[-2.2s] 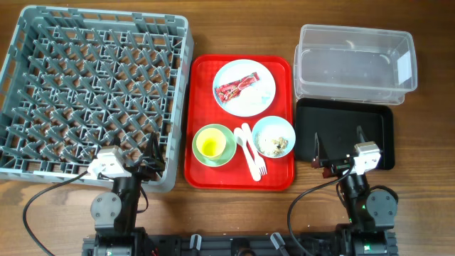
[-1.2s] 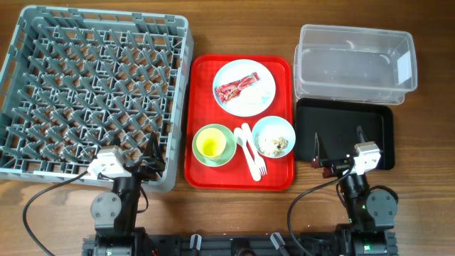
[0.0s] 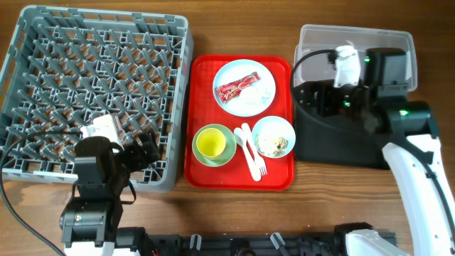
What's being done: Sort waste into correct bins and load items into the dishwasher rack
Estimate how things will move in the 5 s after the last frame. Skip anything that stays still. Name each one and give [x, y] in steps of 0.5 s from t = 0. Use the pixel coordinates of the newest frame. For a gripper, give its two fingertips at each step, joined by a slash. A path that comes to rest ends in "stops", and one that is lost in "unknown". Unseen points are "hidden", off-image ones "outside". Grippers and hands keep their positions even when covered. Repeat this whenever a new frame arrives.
crumpled white napkin: [257, 93] [257, 93] [303, 74] [331, 63] hidden [333, 65] [333, 65] hidden [333, 65] stops
red wrapper: [237, 87] [237, 87] [237, 87] [237, 87] [237, 87] [237, 87] [250, 81] [294, 68] [345, 68] [355, 69] [356, 68]
robot's right gripper: [293, 92]/[325, 87] [236, 86]/[263, 80] [255, 91]/[258, 91] [310, 41]/[334, 48] [239, 64]/[272, 75] [233, 64]/[262, 74] [248, 85]/[250, 86] [314, 38]/[314, 38] [335, 41]/[367, 58] [305, 100]/[341, 103] [243, 133]/[265, 129]

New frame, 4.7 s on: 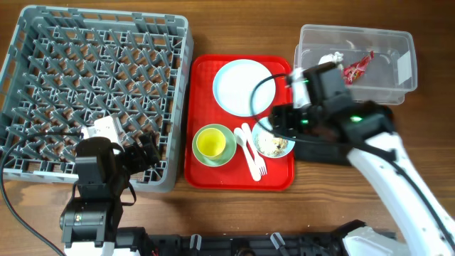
light blue bowl: [274, 137] [274, 137] [286, 126] [307, 118] [318, 117] [330, 112] [332, 107] [333, 104] [325, 104] [301, 98] [271, 87]
rice and food scraps: [273, 142] [273, 142] [286, 132] [308, 124] [321, 134] [331, 139] stops
robot's right gripper: [268, 120]/[297, 114] [245, 135]/[258, 134] [255, 136]/[256, 136] [291, 101]/[292, 101] [311, 111]/[311, 111] [335, 102]/[334, 103] [337, 99]/[337, 99] [338, 98]/[338, 98] [338, 95]/[338, 95] [280, 93]/[280, 93] [271, 95]/[271, 95]

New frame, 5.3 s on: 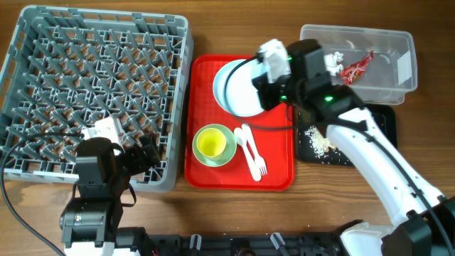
light blue bowl: [253, 80] [244, 83] [236, 87] stops
yellow cup: [211, 143] [211, 143] [211, 143] [215, 143] [224, 126] [226, 113] [221, 118] [215, 122] [216, 122] [170, 109] [120, 118]
robot's left gripper: [118, 146]/[152, 136] [118, 146]/[152, 136] [118, 146]/[152, 136] [118, 146]/[152, 136] [133, 137]/[166, 131] [184, 111]/[201, 124] [213, 121]/[218, 140] [215, 122]/[218, 137] [214, 124]/[218, 137] [171, 124]/[182, 123] [105, 140]/[125, 131]
robot's right gripper: [251, 81]/[252, 81] [229, 102]/[235, 97] [225, 113]/[241, 105] [224, 141]/[231, 139] [253, 106]/[253, 106] [231, 118]/[231, 118] [227, 120]/[228, 120] [227, 120]/[227, 120] [228, 120]/[229, 119] [260, 106]/[270, 106] [279, 111]/[292, 111]

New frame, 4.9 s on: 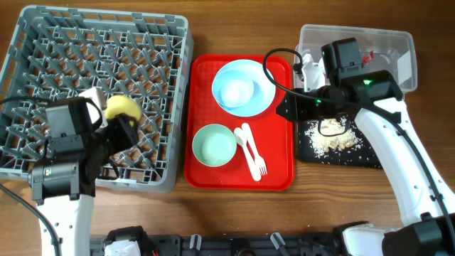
yellow cup: [123, 111] [112, 136] [113, 139] hidden [113, 139] stops
green bowl: [214, 145] [214, 145] [214, 145] [214, 145] [211, 140] [185, 99] [142, 53] [129, 58] [115, 67] [113, 72] [113, 72]
robot's left gripper: [114, 131]/[134, 123] [100, 150]/[120, 139] [112, 121]/[144, 106] [208, 133]/[241, 143] [234, 155]/[234, 155] [205, 93]/[205, 93] [148, 47]/[148, 47] [120, 57]/[121, 56] [95, 89]/[97, 72] [127, 71]/[153, 61] [237, 78]/[263, 90]
robot's right gripper: [278, 111]/[290, 111] [279, 112]/[293, 111] [280, 113]/[293, 113] [293, 116]/[322, 123] [294, 117]/[323, 123] [294, 117]/[323, 124] [294, 117]/[323, 124] [295, 118]/[323, 125] [295, 118]/[324, 125] [307, 116]/[342, 130] [312, 116]/[347, 130]

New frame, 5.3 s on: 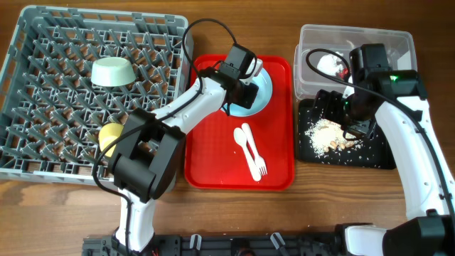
light blue bowl: [234, 87] [218, 49] [158, 46] [143, 63] [137, 73] stops
white plastic spoon: [247, 154] [247, 154] [247, 154] [247, 154] [247, 154] [247, 154] [246, 154] [243, 154] [239, 155] [236, 154] [230, 149]
robot's left gripper: [247, 94]/[250, 95] [241, 58]/[241, 58] [159, 39]/[159, 39] [125, 58]/[124, 42] [104, 56]/[115, 37] [191, 115]/[225, 101] [220, 151]/[252, 143] [226, 158]/[242, 154] [235, 156]/[240, 154] [233, 151]/[233, 150] [230, 146]/[231, 146]

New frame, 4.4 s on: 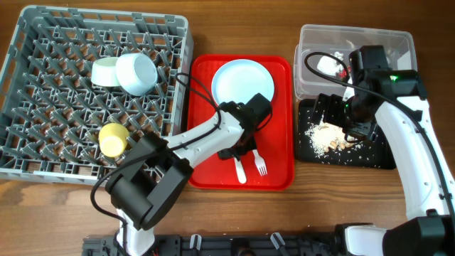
white plastic spoon: [237, 155] [231, 150] [201, 127] [168, 109] [170, 103] [174, 100] stops
white plastic fork: [255, 149] [255, 149] [255, 149] [255, 149] [255, 149] [255, 149] [255, 149] [255, 149] hidden [164, 96] [164, 102]
robot's left gripper: [235, 152]/[236, 152] [231, 149]/[231, 149] [208, 122]/[208, 122] [162, 99]/[162, 99] [155, 100]/[173, 101] [228, 129]/[248, 127] [255, 171]/[272, 168] [254, 163]/[259, 163] [247, 163]/[247, 163] [171, 102]/[171, 102] [159, 101]/[177, 101]
robot's right gripper: [313, 120]/[349, 133] [313, 121]/[349, 133] [313, 121]/[349, 133] [313, 122]/[349, 134] [313, 123]/[349, 135] [314, 126]/[351, 138] [329, 127]/[366, 142] stops

